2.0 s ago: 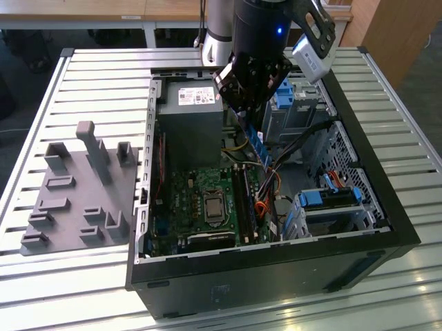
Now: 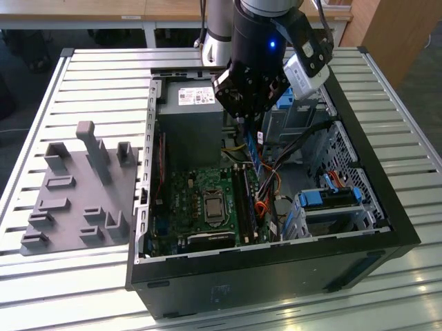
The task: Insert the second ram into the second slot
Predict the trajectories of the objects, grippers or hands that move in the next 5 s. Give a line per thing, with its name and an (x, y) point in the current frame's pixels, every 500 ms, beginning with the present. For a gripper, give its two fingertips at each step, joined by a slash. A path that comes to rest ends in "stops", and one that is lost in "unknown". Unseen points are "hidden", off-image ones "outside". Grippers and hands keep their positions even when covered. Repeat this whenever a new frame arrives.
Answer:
blue RAM stick: (252, 150) (252, 152) (252, 154) (252, 156) (251, 158) (251, 159) (251, 159) (251, 160) stops
black robot gripper: (249, 141)/(253, 141) (249, 143)/(253, 143) (249, 145)/(253, 145) (248, 147)/(253, 147) (248, 149)/(252, 148) (248, 150)/(252, 149) (247, 150)/(251, 150) (247, 151)/(251, 151) stops

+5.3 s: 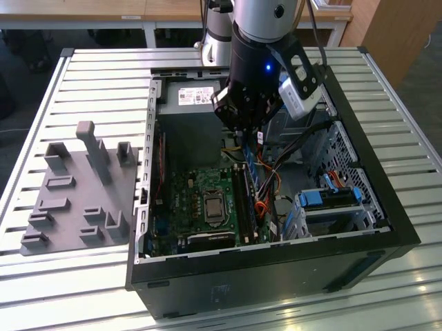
blue RAM stick: (250, 163) (250, 164) (250, 164) (249, 165) (249, 166) (249, 167) (249, 168) (249, 169) (249, 170) stops
black robot gripper: (247, 155)/(251, 154) (247, 156)/(251, 155) (246, 156)/(251, 155) (246, 157)/(250, 156) (246, 158)/(250, 157) (246, 159)/(250, 159) (246, 160)/(250, 160) (246, 161)/(250, 161) (245, 162)/(250, 162) stops

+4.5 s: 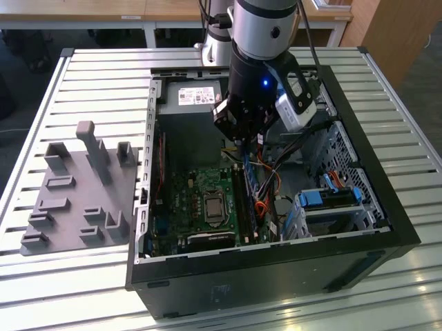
blue RAM stick: (249, 171) (248, 173) (248, 174) (247, 176) (247, 178) (247, 180) (246, 183) (245, 187) (245, 190) (245, 193) (244, 196)
black robot gripper: (245, 163)/(249, 163) (245, 165)/(249, 164) (244, 167)/(248, 166) (244, 169)/(248, 168) (243, 170)/(248, 170) (243, 172)/(247, 172) (243, 176)/(247, 175) (242, 179)/(246, 178) (242, 182)/(246, 182) (242, 186)/(246, 185) (241, 189)/(245, 188)

